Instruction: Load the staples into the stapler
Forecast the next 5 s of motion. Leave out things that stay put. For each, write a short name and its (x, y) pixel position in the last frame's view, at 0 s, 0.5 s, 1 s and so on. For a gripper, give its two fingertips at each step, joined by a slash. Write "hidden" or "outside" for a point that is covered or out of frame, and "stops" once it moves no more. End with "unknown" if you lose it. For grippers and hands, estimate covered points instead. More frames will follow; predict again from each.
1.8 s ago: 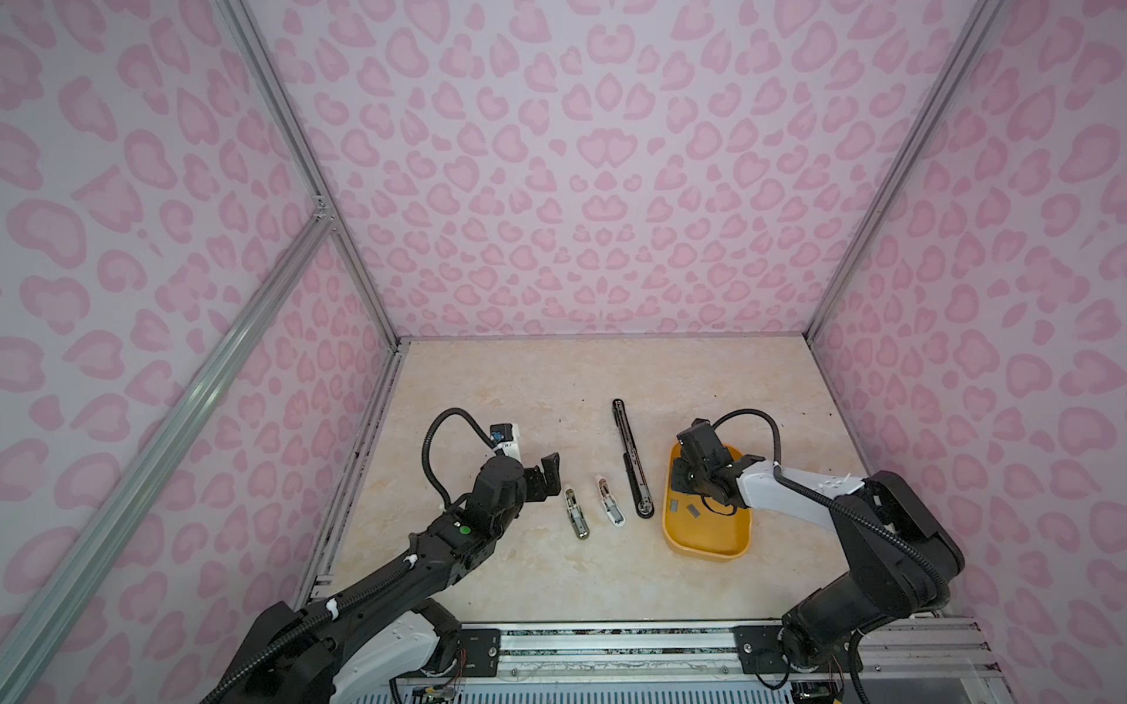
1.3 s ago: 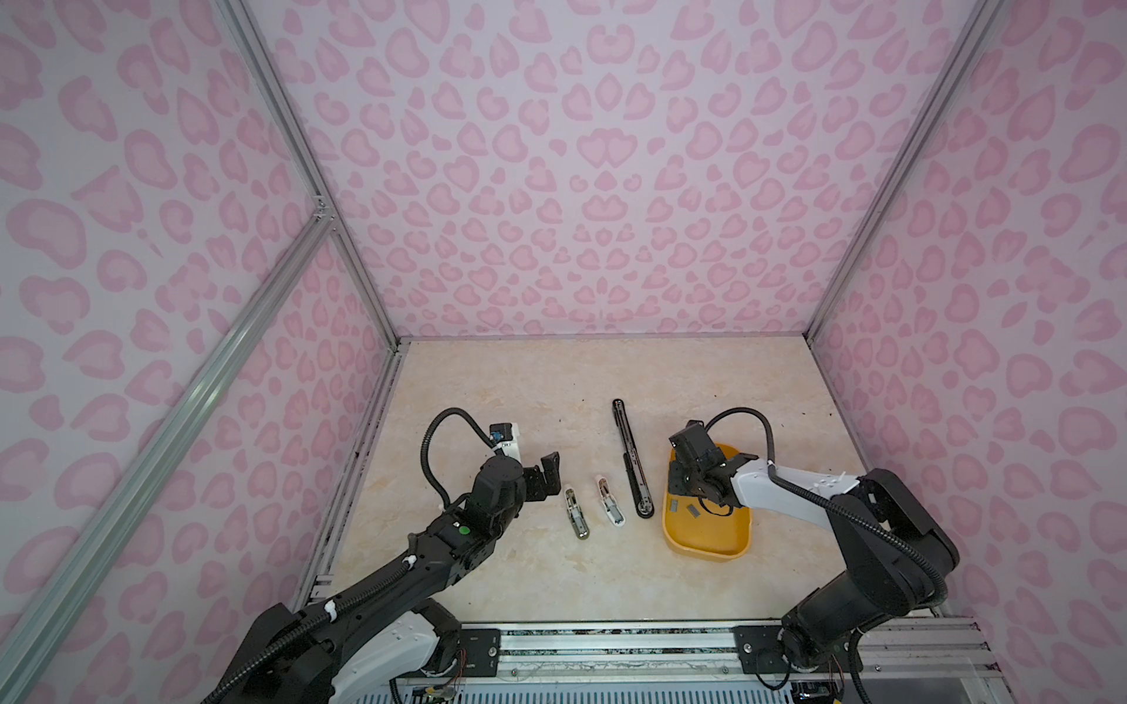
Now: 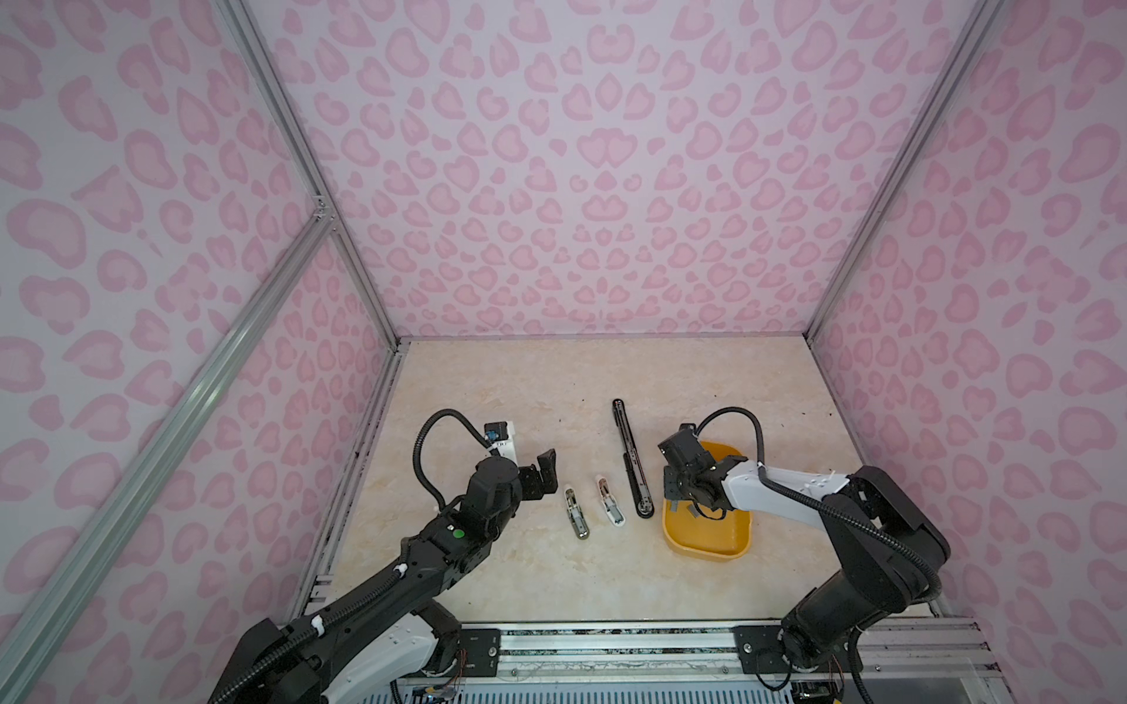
robot's left gripper: (511, 455)/(554, 452) (510, 456)/(553, 453) (501, 461)/(542, 452) (492, 464)/(531, 450) stops
robot's right gripper: (676, 481)/(684, 481) (679, 482)/(683, 482) (684, 465)/(687, 466) (622, 460)/(625, 459) (583, 493)/(586, 491) (578, 508)/(580, 506) (574, 511)/(577, 509) stops

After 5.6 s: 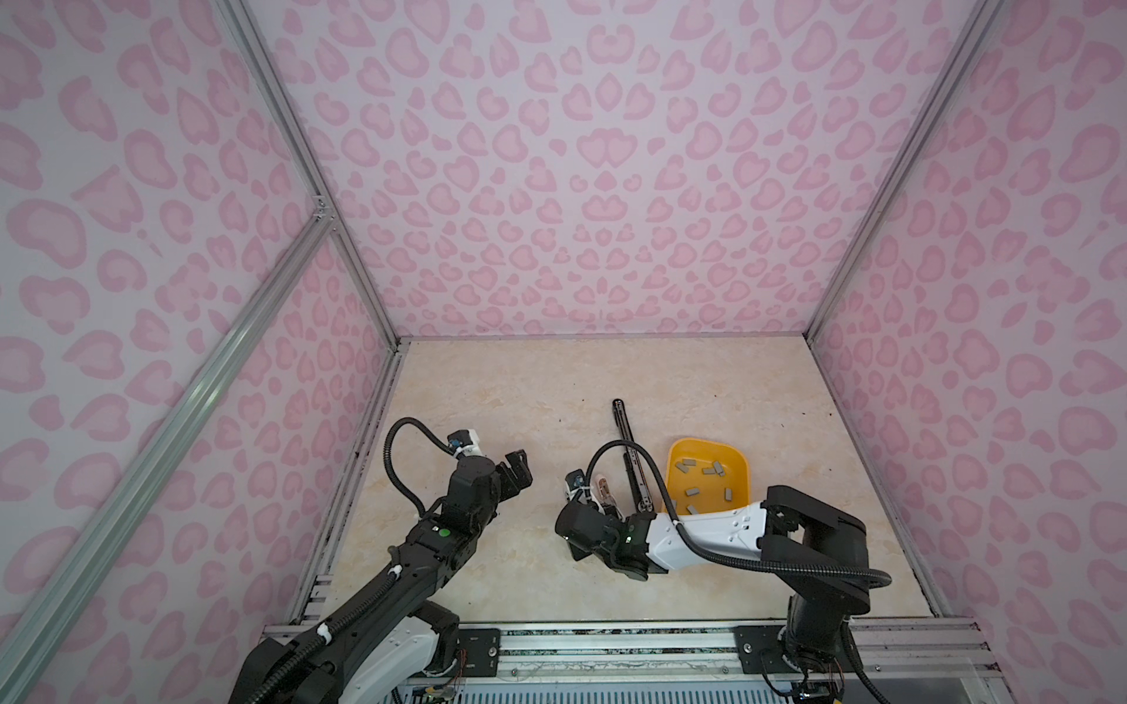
robot's left gripper: (486, 469)/(523, 453) (486, 469)/(523, 453) (486, 469)/(523, 453) (486, 469)/(523, 453) (486, 470)/(524, 454) (486, 469)/(524, 453) (487, 468)/(524, 451) (494, 474)/(530, 454) (495, 462)/(536, 454) (507, 458)/(547, 452) (507, 461)/(546, 455)
robot's right gripper: (575, 520)/(578, 518) (576, 520)/(579, 519) (576, 519)/(579, 518) (574, 523)/(584, 519) (576, 514)/(586, 510) (578, 513)/(585, 511) (577, 509)/(586, 506) (595, 512)/(618, 503) (580, 536)/(604, 520) (571, 542)/(589, 528) (574, 537)/(584, 530)

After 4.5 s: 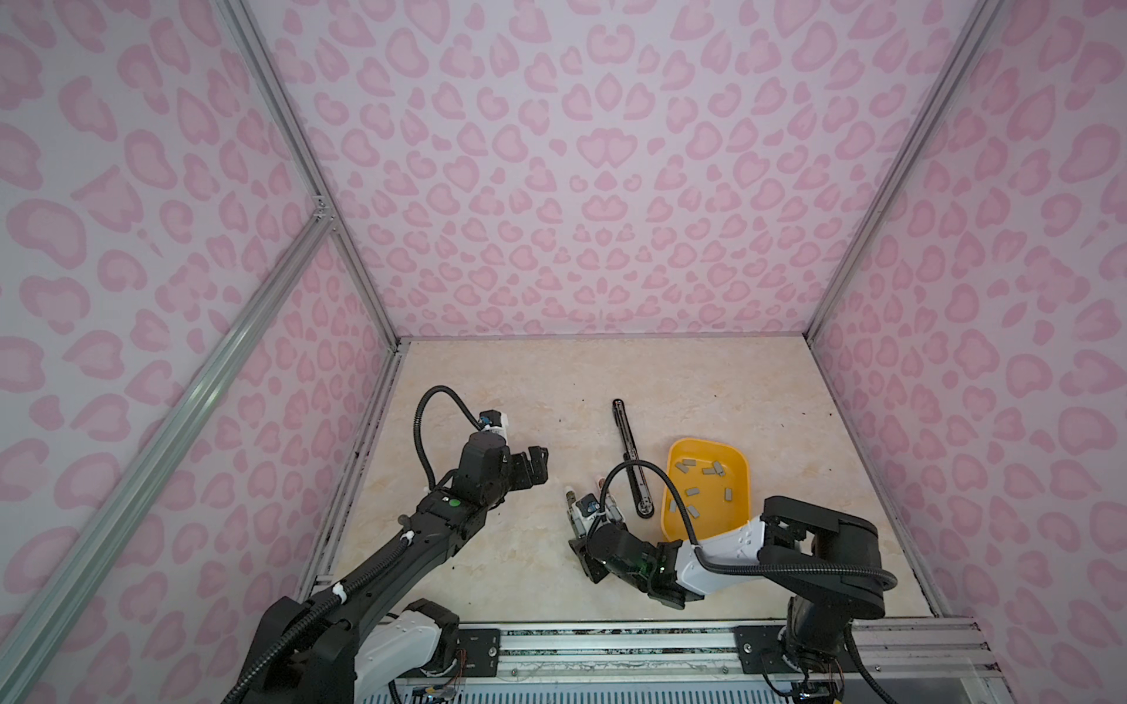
robot's left gripper: (506, 458)/(546, 452) (508, 460)/(547, 454) (509, 480)/(535, 472) (526, 491)/(548, 487) (536, 508)/(557, 507) (533, 509)/(554, 508) stops
robot's right gripper: (571, 542)/(590, 528) (575, 537)/(584, 530) (571, 537)/(579, 530) (562, 536)/(570, 529) (559, 533)/(569, 525) (563, 532)/(577, 520) (557, 518)/(566, 511) stops

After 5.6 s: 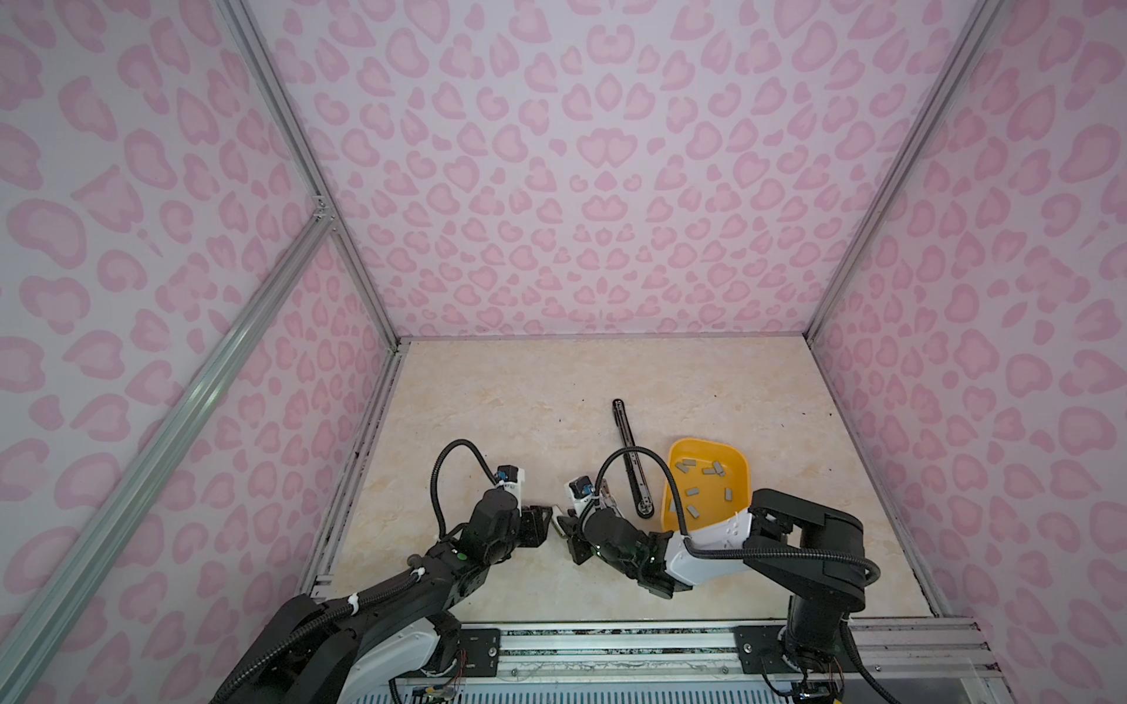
yellow tray of staples: (706, 500) (706, 500) (706, 500) (706, 500) (706, 500) (706, 500) (706, 500) (707, 500) (716, 498) (730, 493) (734, 491)
robot's left gripper: (532, 511)/(552, 511) (521, 480)/(544, 478) (457, 469)/(482, 457) (425, 489)/(444, 472) (427, 486)/(444, 469) (460, 453)/(481, 441) (498, 416)/(521, 410) (543, 417)/(565, 418) (554, 391)/(577, 392) (568, 356)/(591, 360) (576, 354)/(611, 368)
robot's right gripper: (558, 519)/(568, 513) (545, 489)/(559, 480) (536, 415)/(551, 413) (493, 388)/(514, 383) (484, 380)/(509, 374) (554, 372)/(578, 369) (599, 427)/(617, 424) (618, 501)/(635, 496) (638, 522)/(658, 516) (663, 529)/(684, 524) (671, 519)/(692, 515)

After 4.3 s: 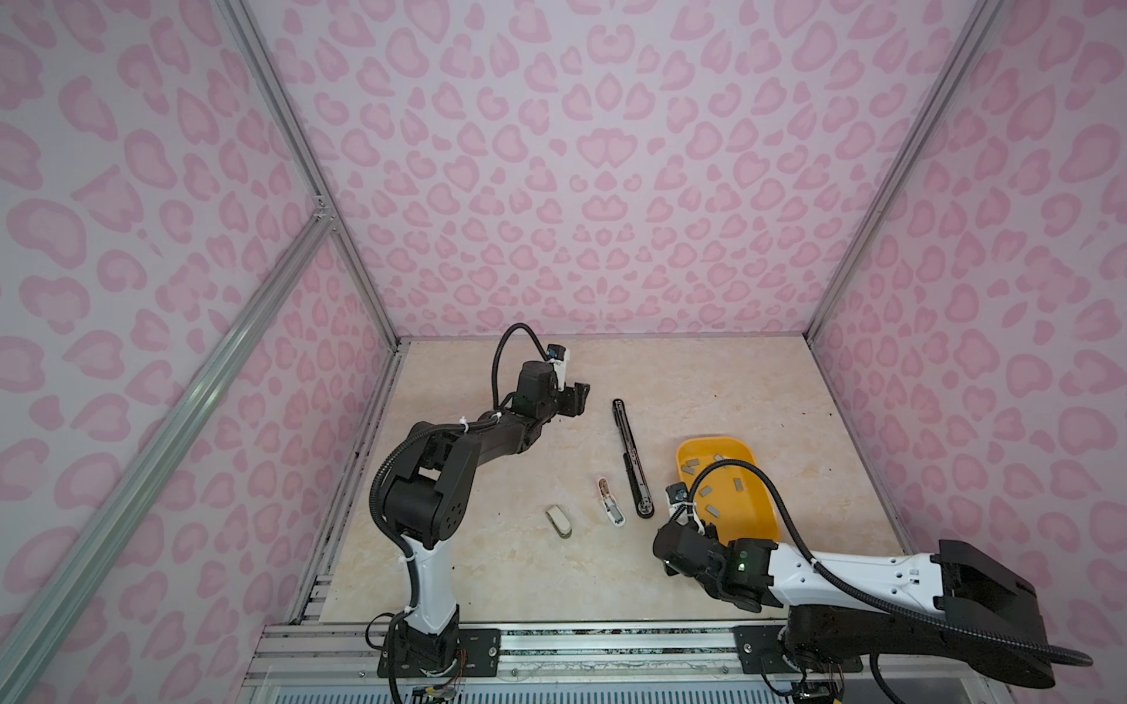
robot's left gripper: (563, 382)/(588, 387) (577, 348)/(613, 360) (567, 350)/(602, 362) (571, 345)/(606, 358) (574, 343)/(607, 357) (566, 371)/(599, 385) (579, 391)/(598, 401) (599, 380)/(618, 391) (598, 379)/(618, 385) (593, 390)/(616, 390) (599, 407)/(622, 402)
robot's right gripper: (660, 532)/(681, 526) (667, 522)/(688, 517) (670, 514)/(692, 509) (667, 510)/(689, 505) (669, 507)/(690, 504) (667, 506)/(688, 502) (657, 511)/(677, 504) (646, 512)/(669, 504) (641, 505)/(657, 500) (644, 499)/(649, 497) (646, 496)/(650, 495)

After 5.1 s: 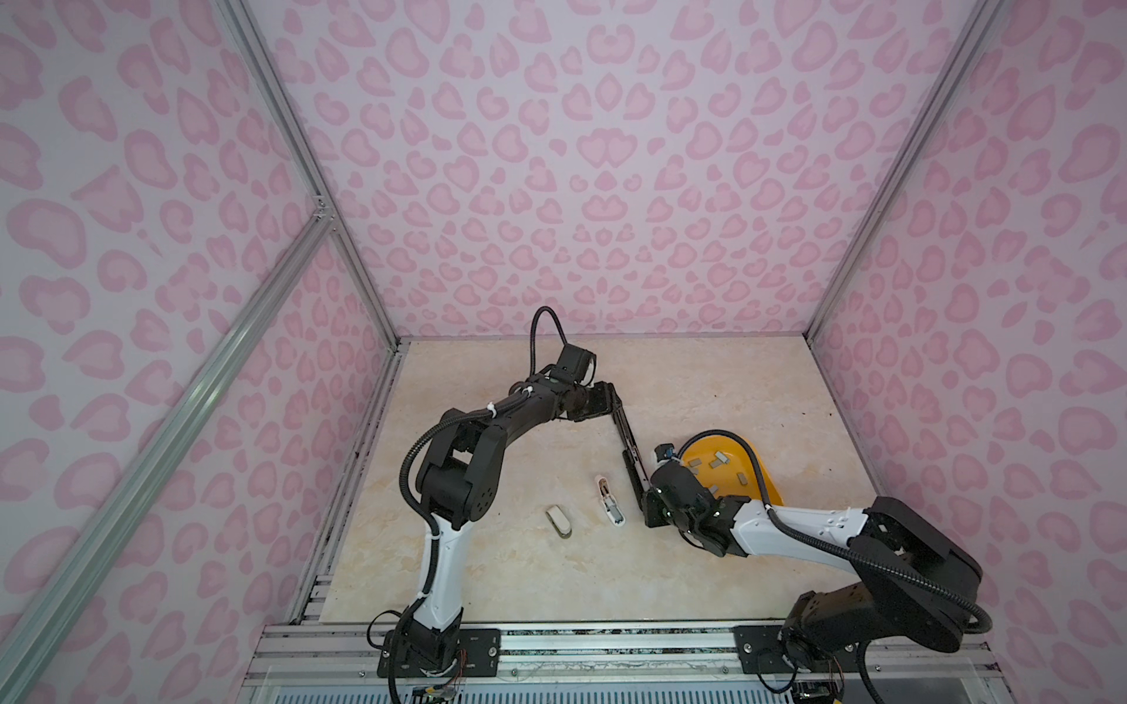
long black stapler: (630, 456) (630, 458) (632, 459) (634, 460) (636, 463) (637, 469) (639, 477) (641, 482) (644, 488) (649, 495) (652, 498)
robot's left gripper: (600, 410)/(623, 404) (604, 415)/(627, 406) (611, 413)/(631, 405) (614, 410)/(629, 404) (626, 401)/(638, 400) (634, 408)/(648, 414) (636, 413)/(650, 421) (642, 416)/(656, 426) (649, 439)/(664, 457) (646, 448)/(665, 475) (647, 443)/(670, 478)

